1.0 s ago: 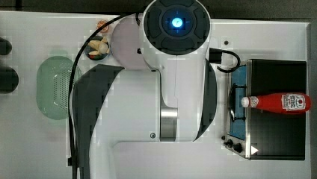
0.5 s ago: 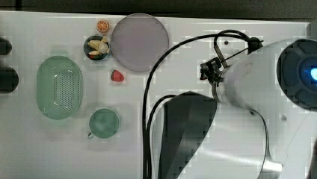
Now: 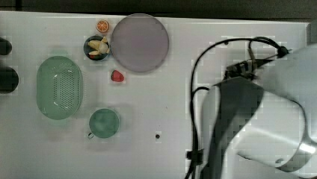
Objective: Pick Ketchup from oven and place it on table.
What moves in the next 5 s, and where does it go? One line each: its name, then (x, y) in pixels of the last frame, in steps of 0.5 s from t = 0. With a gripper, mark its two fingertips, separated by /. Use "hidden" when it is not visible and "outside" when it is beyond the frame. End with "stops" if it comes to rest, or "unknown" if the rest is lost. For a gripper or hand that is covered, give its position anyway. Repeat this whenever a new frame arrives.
red ketchup bottle: hidden (279, 103) (279, 103) (277, 102) (269, 99) (268, 77) (221, 51) hidden hidden hidden hidden
gripper: (242, 111)/(230, 81) (288, 111)/(282, 80) (301, 124)/(301, 97) (304, 121)/(307, 96) (290, 115)/(292, 96) (306, 104)/(307, 80) (251, 63)/(245, 38) (163, 83)/(151, 68) (171, 92)/(161, 79) (177, 103)/(167, 90) (175, 105)/(163, 88)

